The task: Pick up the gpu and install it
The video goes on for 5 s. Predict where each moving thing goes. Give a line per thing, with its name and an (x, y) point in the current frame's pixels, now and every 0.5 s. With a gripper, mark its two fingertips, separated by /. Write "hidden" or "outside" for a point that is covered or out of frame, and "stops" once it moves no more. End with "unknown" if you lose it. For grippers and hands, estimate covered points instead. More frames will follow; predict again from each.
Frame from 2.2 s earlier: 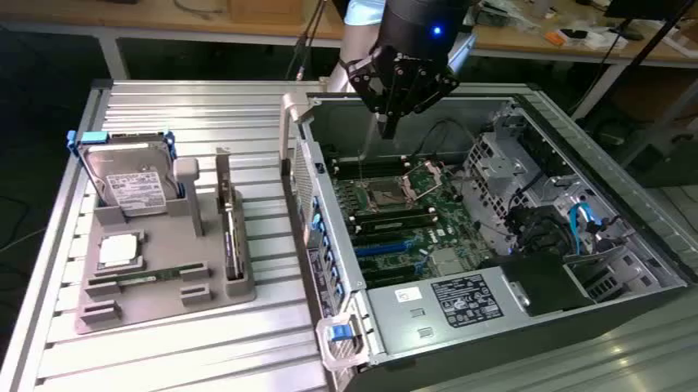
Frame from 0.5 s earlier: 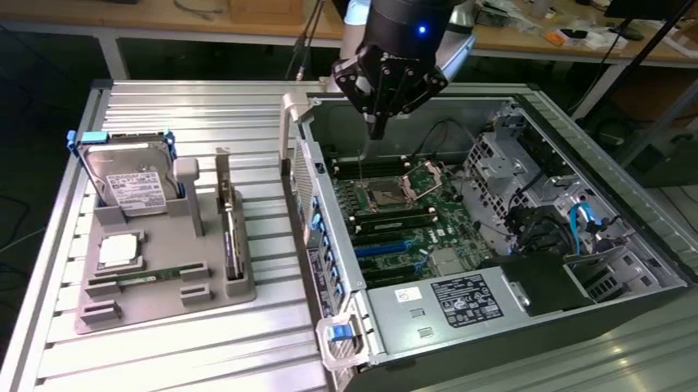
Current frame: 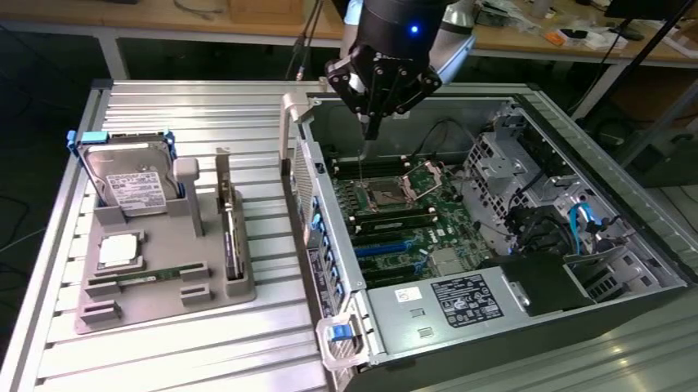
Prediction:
black two-finger gripper: (366, 139)/(373, 139) (356, 140)/(362, 140) (344, 141)/(351, 141) (335, 142)/(341, 142) (323, 142)/(330, 142) (309, 144)/(316, 144) (293, 146)/(300, 146) (283, 147)/(289, 147) (272, 148)/(279, 148) (261, 149)/(268, 149) (251, 150)/(257, 150)

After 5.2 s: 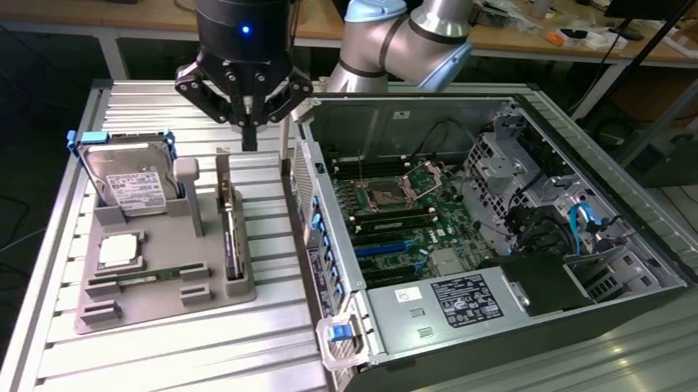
black two-finger gripper: (246, 150)/(253, 150) (232, 152)/(239, 152) (217, 153)/(225, 153) (204, 155)/(212, 155) (200, 155)/(207, 155) (200, 155)/(207, 155) (195, 155)/(212, 154) (188, 155)/(220, 153) (177, 155)/(231, 152) (173, 157)/(234, 154) (175, 162)/(237, 158)

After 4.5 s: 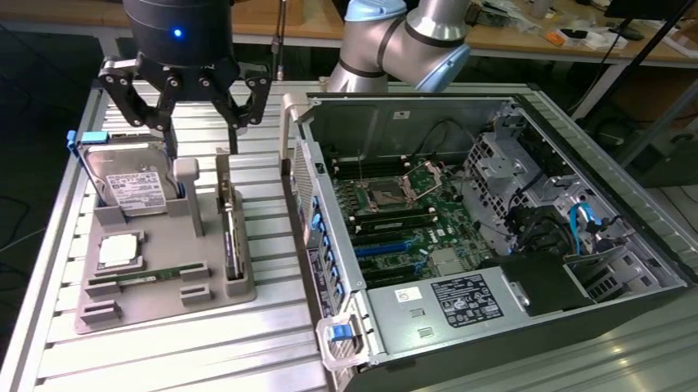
black two-finger gripper: (173, 157)/(234, 154) (175, 162)/(237, 158) (178, 167)/(238, 162) (180, 174)/(239, 168) (182, 180)/(240, 174) (184, 185)/(241, 180) (185, 191)/(241, 185) (187, 196)/(241, 190) (190, 200)/(244, 195) (193, 205)/(246, 199) (196, 210)/(248, 203)

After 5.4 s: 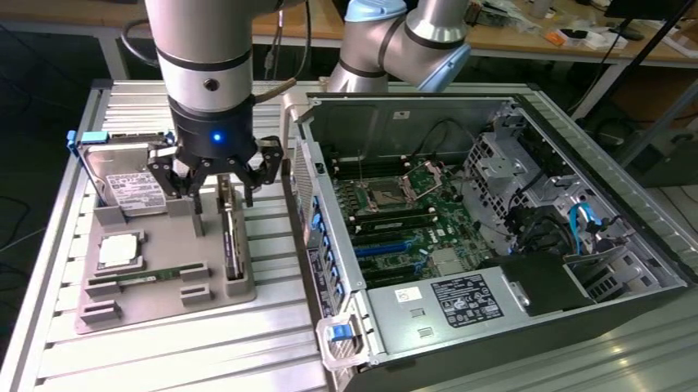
black two-finger gripper: (199, 213)/(250, 207) (200, 220)/(250, 214) (201, 228)/(250, 221) (202, 230)/(249, 224) (203, 233)/(249, 226) (204, 235)/(248, 228) (206, 237)/(248, 231) (210, 238)/(246, 232) (216, 237)/(242, 233) (221, 236)/(239, 234) (221, 233)/(238, 231)

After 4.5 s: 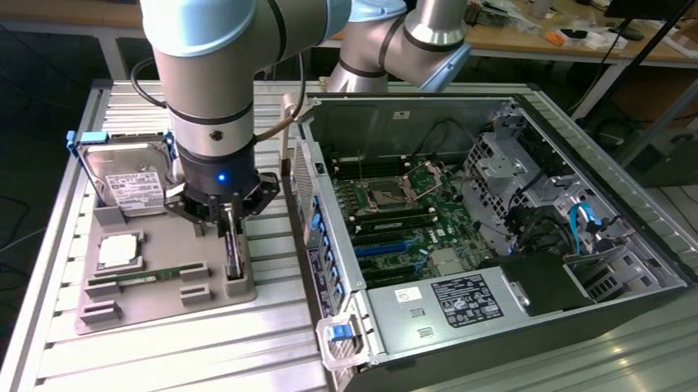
graphics card: (229, 220) (228, 217) (228, 214) (227, 211) (227, 209) (226, 205) (225, 202) (224, 196) (223, 186) (222, 175) (220, 164)
black two-finger gripper: (221, 236)/(239, 234) (221, 233)/(238, 231) (220, 230)/(238, 227) (220, 226)/(237, 224) (219, 223)/(237, 221) (218, 220)/(236, 217) (216, 216)/(235, 214) (214, 210)/(234, 208) (212, 198)/(233, 196) (210, 187)/(231, 185) (208, 175)/(230, 173)

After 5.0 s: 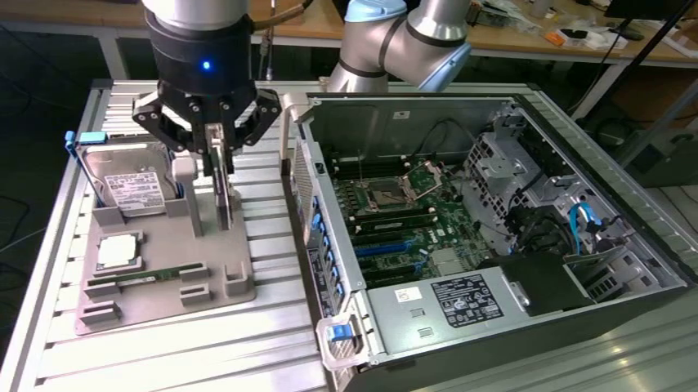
graphics card: (220, 164) (218, 150) (216, 136) (214, 120) (212, 101) (223, 94) (244, 95) (265, 95) (282, 96) (305, 98) (326, 100)
black two-finger gripper: (208, 175)/(230, 173) (206, 161)/(229, 158) (204, 146)/(228, 144) (201, 130)/(226, 128) (197, 109)/(224, 107) (208, 100)/(236, 98) (230, 99)/(257, 97) (252, 98)/(278, 96) (269, 98)/(296, 96) (292, 97)/(316, 95) (315, 97)/(337, 95)

